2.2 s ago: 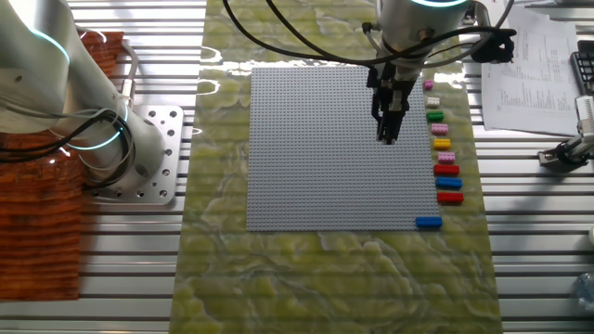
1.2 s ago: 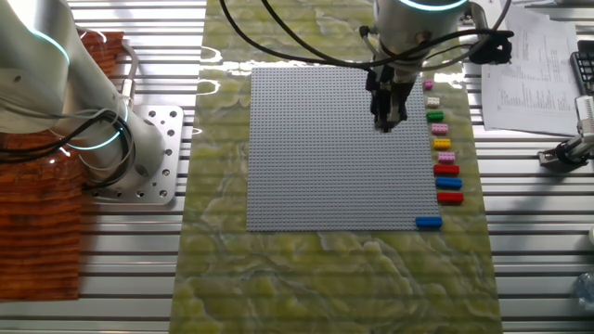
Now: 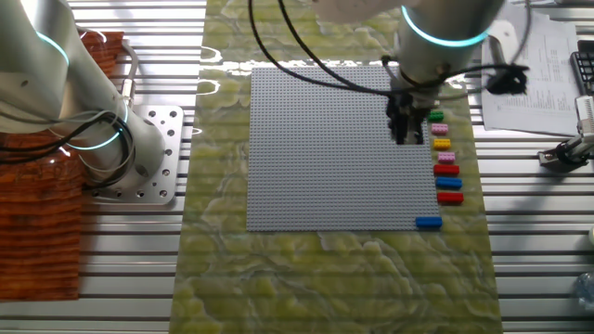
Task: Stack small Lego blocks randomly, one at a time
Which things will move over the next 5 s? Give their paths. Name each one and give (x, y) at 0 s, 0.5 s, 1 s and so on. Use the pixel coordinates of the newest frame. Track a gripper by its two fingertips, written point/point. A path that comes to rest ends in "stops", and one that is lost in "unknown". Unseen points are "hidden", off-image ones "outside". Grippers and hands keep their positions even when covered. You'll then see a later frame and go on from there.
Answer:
gripper: (398, 136)/(398, 136) (412, 149)/(412, 149) (417, 154)/(417, 154) (423, 157)/(423, 157) (421, 157)/(421, 157) (422, 159)/(422, 159) (435, 179)/(436, 183) (447, 184)/(448, 193) (453, 188)/(455, 197) (452, 189)/(454, 198) (451, 187)/(454, 202)

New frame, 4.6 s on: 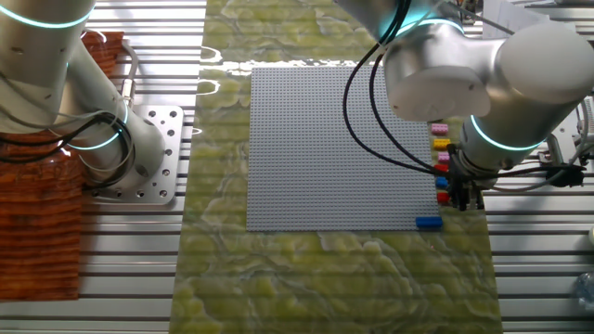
red Lego brick: (450, 198) (450, 198) (450, 198) (450, 198) (450, 199) (450, 199) (450, 199) (451, 199) (448, 193) (413, 198) (395, 201)
gripper: (453, 190)/(454, 199) (451, 187)/(454, 203) (450, 188)/(454, 206) (450, 188)/(454, 206) (451, 193)/(453, 202) (451, 193)/(453, 202) (451, 193)/(453, 202) (452, 194)/(454, 200) (453, 186)/(455, 193) (410, 193)/(411, 199) (391, 196)/(393, 202)

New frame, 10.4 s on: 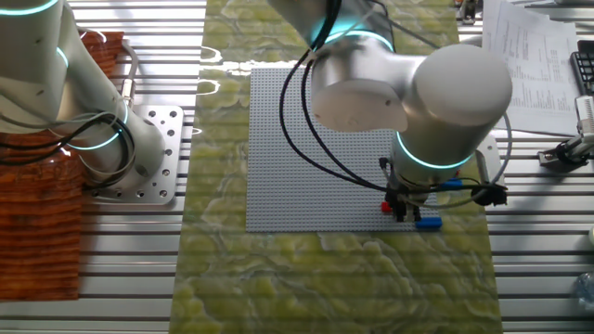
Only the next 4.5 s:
gripper: (397, 200)/(398, 209) (392, 198)/(393, 205) (394, 203)/(394, 203) (394, 203)/(394, 203) (394, 204)/(394, 204) (394, 189)/(394, 189) (395, 175)/(395, 175) (386, 167)/(386, 167) stops

